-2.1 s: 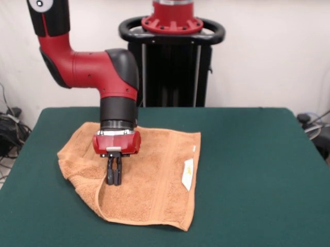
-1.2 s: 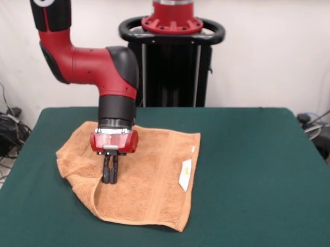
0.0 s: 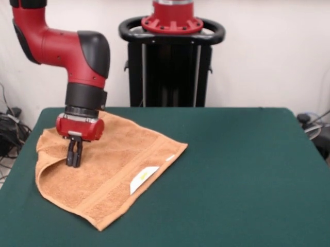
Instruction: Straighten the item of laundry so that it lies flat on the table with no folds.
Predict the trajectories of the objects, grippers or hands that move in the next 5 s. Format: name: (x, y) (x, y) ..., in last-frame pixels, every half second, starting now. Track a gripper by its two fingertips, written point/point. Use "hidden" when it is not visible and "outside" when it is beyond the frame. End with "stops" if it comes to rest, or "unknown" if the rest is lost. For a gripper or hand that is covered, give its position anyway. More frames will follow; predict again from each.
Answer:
orange towel: (102, 166) (94, 161) (93, 160) (93, 159) (93, 159) (93, 159) (93, 159) stops
gripper: (79, 166)/(79, 166) (70, 159)/(70, 159) (70, 148)/(70, 148) (73, 137)/(73, 137) (72, 130)/(72, 130) (71, 126)/(71, 126) (68, 127)/(68, 127) (67, 126)/(67, 126) (58, 126)/(58, 126) (57, 130)/(57, 130) (57, 131)/(57, 131)

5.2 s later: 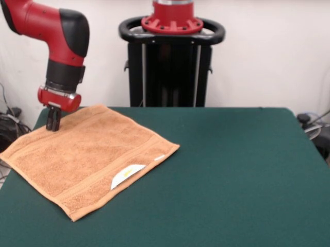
orange towel: (89, 159) (89, 159) (89, 159) (91, 159) (97, 162) stops
gripper: (57, 131)/(57, 131) (57, 132)/(57, 132) (59, 131)/(59, 131) (73, 137)/(73, 137) (95, 142)/(95, 142) (103, 140)/(103, 140) (97, 135)/(97, 135) (98, 135)/(98, 135) (98, 135)/(98, 135) (100, 134)/(100, 134) (99, 129)/(99, 129)

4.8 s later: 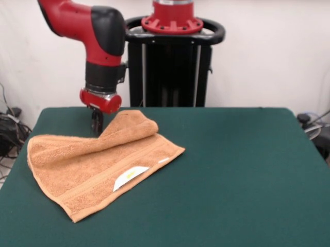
gripper: (100, 132)/(100, 132) (93, 123)/(93, 123) (89, 120)/(89, 120) (101, 125)/(101, 125) (122, 135)/(122, 135) (127, 148)/(127, 148) (127, 148)/(127, 148) (129, 149)/(129, 149) (137, 155)/(137, 155) (137, 164)/(137, 164) (137, 173)/(137, 173)

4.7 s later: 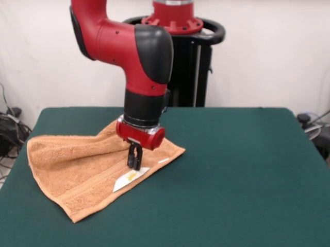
orange towel: (98, 163) (98, 164) (98, 164) (98, 164) (98, 165) (100, 167) (101, 169) (104, 173) (111, 181) (126, 191) (134, 195)
gripper: (137, 168)/(137, 168) (137, 173)/(137, 173) (137, 173)/(137, 173) (136, 174)/(136, 174) (137, 174)/(137, 174) (140, 178)/(140, 178) (140, 179)/(140, 179) (143, 185)/(143, 185) (151, 197)/(151, 197) (176, 217)/(176, 217) (187, 221)/(187, 221)

